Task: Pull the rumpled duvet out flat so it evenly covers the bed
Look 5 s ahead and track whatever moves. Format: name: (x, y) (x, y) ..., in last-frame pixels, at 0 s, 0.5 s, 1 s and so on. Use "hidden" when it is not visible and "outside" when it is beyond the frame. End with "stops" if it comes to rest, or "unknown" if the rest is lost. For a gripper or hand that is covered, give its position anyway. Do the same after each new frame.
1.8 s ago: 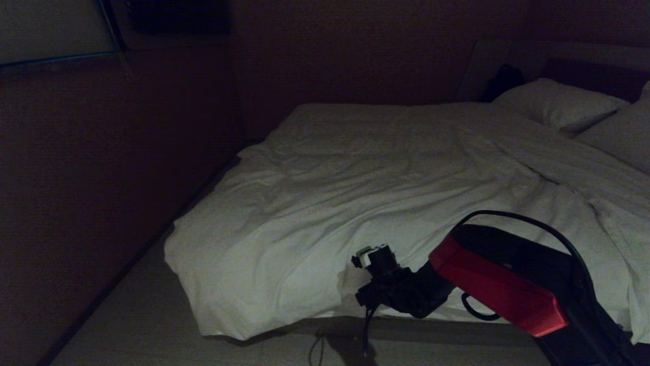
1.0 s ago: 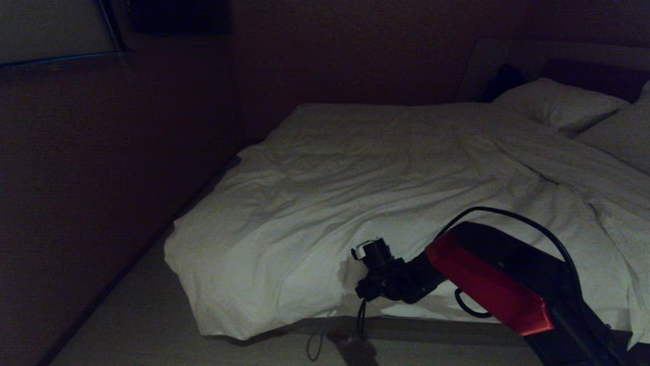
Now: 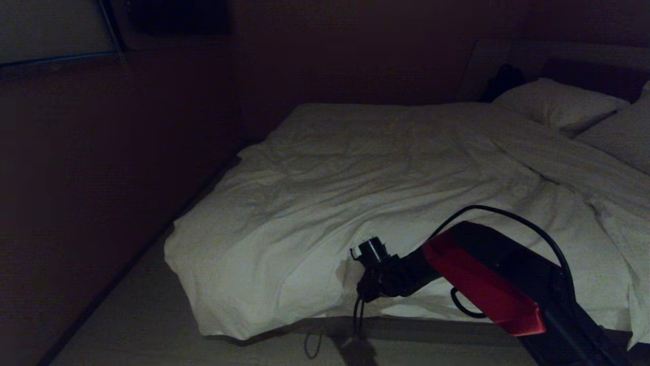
robot's right gripper: (372, 281) (372, 281) (372, 281) (379, 291) (386, 305) (366, 269) (364, 239) (374, 242) (381, 264) (391, 286) (387, 276)

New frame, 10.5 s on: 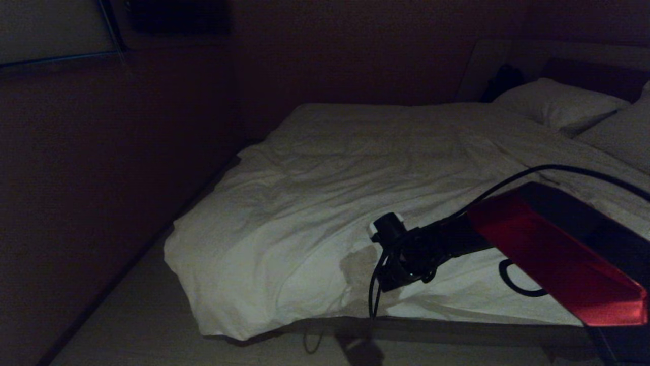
robot's right gripper: (391, 274) (425, 208) (513, 191) outside outside outside outside outside outside outside outside

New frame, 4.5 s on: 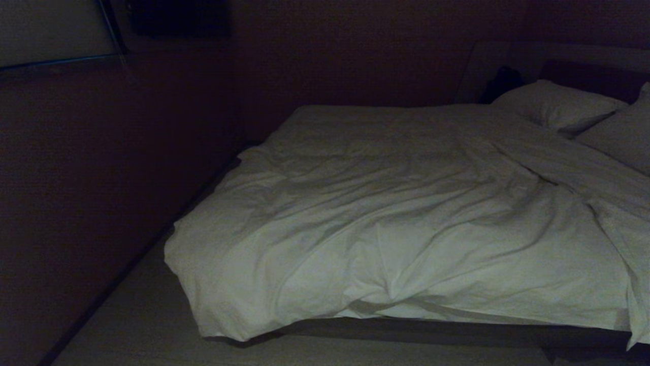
white duvet: (418, 213) (418, 213) (418, 213) (418, 213) (429, 213) (444, 213) (460, 213) (479, 213) (499, 213) (519, 212) (539, 212)

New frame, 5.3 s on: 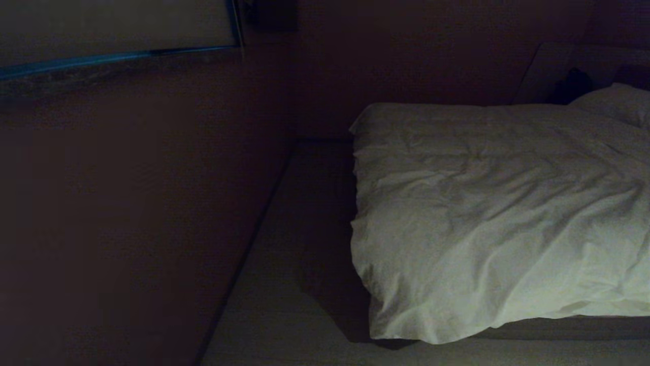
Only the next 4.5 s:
white duvet: (548, 212) (551, 212) (539, 201) (530, 194) stops

